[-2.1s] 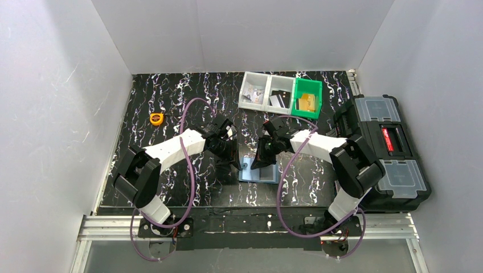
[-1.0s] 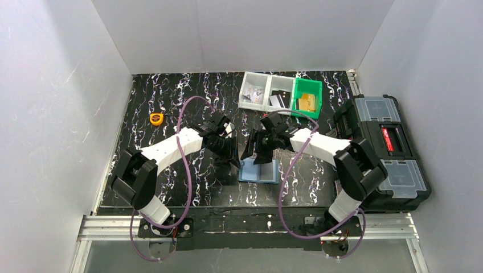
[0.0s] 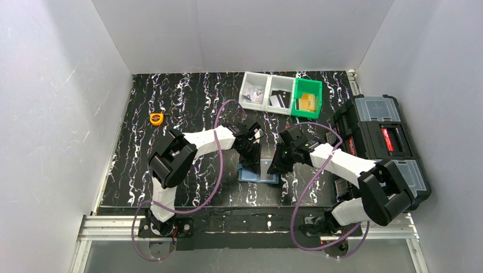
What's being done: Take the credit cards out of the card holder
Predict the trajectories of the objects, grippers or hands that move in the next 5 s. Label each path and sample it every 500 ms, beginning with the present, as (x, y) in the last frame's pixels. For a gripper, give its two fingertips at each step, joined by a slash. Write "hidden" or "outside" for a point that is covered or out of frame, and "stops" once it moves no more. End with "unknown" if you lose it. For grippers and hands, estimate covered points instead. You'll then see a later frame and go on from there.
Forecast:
black credit card: (267, 171) (267, 171) (266, 171) (265, 171) (265, 171) (263, 171) (261, 171) stops
robot's left gripper: (259, 172)/(261, 172) (256, 173)/(256, 173) (256, 173)/(256, 173) (256, 173)/(256, 173) (256, 173)/(256, 173) (256, 173)/(256, 173) (254, 174)/(254, 174) stops
robot's right gripper: (268, 171)/(270, 172) (267, 172)/(271, 174) (266, 172)/(273, 174) (264, 171)/(273, 175) (261, 172)/(270, 175) (260, 172)/(269, 176) (258, 171)/(266, 176) (256, 169)/(264, 175) (256, 169)/(263, 175) (257, 169)/(263, 174) (261, 171)/(261, 172)

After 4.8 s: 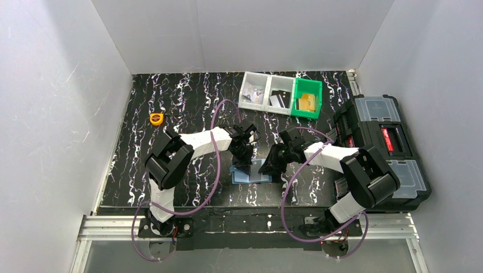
black credit card: (257, 171) (258, 170) (259, 169) (252, 167) (245, 165) (245, 165) (244, 165) (243, 165) (243, 165) (243, 165) (248, 166)
robot's left gripper: (251, 173)/(251, 173) (251, 172)/(251, 172) (235, 167)/(235, 167) (232, 167)/(232, 167) (233, 160)/(233, 160) (243, 159)/(243, 159) (237, 164)/(237, 164) stops
robot's right gripper: (259, 171)/(262, 173) (261, 170)/(261, 170) (255, 162)/(255, 162) (242, 160)/(248, 162) (241, 160)/(252, 164) (248, 164)/(256, 168) (248, 164)/(254, 167) (247, 166)/(252, 168) (248, 167)/(250, 169) (249, 167)/(250, 167) (253, 168)/(254, 169)

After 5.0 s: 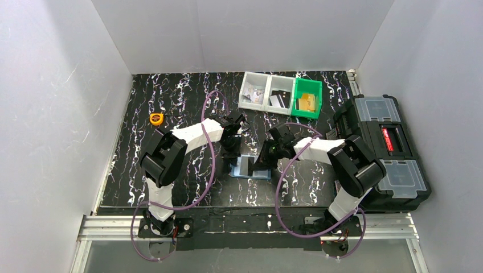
black credit card: (248, 166) (249, 166) (249, 165) (254, 166) (259, 165) (260, 158) (257, 146) (256, 142) (258, 139) (265, 125) (273, 112)
robot's left gripper: (237, 165)/(237, 165) (238, 165)/(238, 165) (238, 165)/(238, 165) (238, 165)/(238, 165) (237, 165)/(237, 165) (238, 158)/(245, 158) (240, 149)/(251, 144) (247, 144)/(253, 136) (251, 135)/(251, 135) (253, 130)/(253, 130) (247, 140)/(254, 126)
robot's right gripper: (253, 168)/(253, 168) (250, 167)/(253, 169) (250, 168)/(251, 169) (255, 166)/(255, 166) (261, 167)/(261, 167) (265, 165)/(265, 165) (266, 157)/(266, 157) (261, 144)/(261, 144) (260, 143)/(260, 143) stops

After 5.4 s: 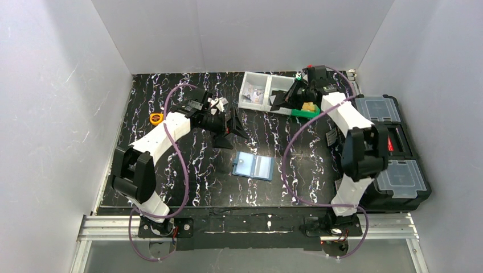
robot's left gripper: (234, 146)/(247, 136) (232, 143)/(245, 136) (231, 144)/(244, 137) (230, 146)/(246, 140) (248, 165)/(262, 166) (256, 168)/(267, 171) (257, 170)/(262, 171) (256, 170)/(256, 170) stops
robot's right gripper: (278, 104)/(278, 104) (276, 94)/(276, 94) (272, 85)/(281, 93) (279, 94)/(290, 103) (289, 137)/(300, 148) (290, 145)/(302, 156) (290, 146)/(301, 156) (282, 154)/(290, 161) (267, 162)/(273, 167) (264, 165)/(269, 169) (265, 166)/(265, 166)

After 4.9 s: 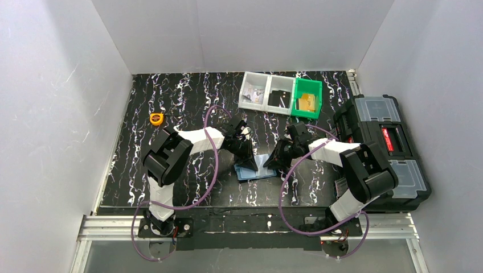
white card with dark stripe: (266, 166) (266, 167) (260, 166) (258, 166) stops
robot's left gripper: (258, 169)/(258, 169) (250, 165)/(257, 163) (237, 161)/(240, 161) (233, 160)/(236, 160) (230, 158)/(233, 158) (234, 158)/(238, 157) (251, 161)/(255, 160) (251, 165)/(255, 163) (251, 167)/(254, 165) stops
robot's right gripper: (264, 165)/(266, 167) (266, 164)/(266, 164) (253, 160)/(253, 160) (238, 160)/(246, 163) (231, 162)/(242, 166) (239, 152)/(250, 157) (259, 163)/(263, 164) (263, 167)/(266, 168) stops

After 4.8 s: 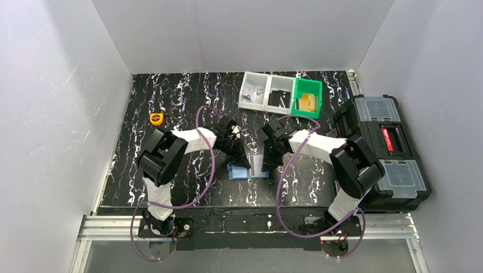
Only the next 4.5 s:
white card with dark stripe: (257, 166) (254, 167) (254, 167) (252, 167) (251, 167) (251, 167) (251, 167) (247, 166) (241, 165) (237, 165)
robot's left gripper: (251, 166)/(251, 166) (247, 166)/(247, 166) (244, 167)/(244, 167) (245, 166)/(246, 166) (243, 167)/(245, 166) (245, 167)/(245, 167) (245, 166)/(245, 166) (241, 167)/(241, 167) (236, 165)/(236, 165) (231, 162)/(231, 162)

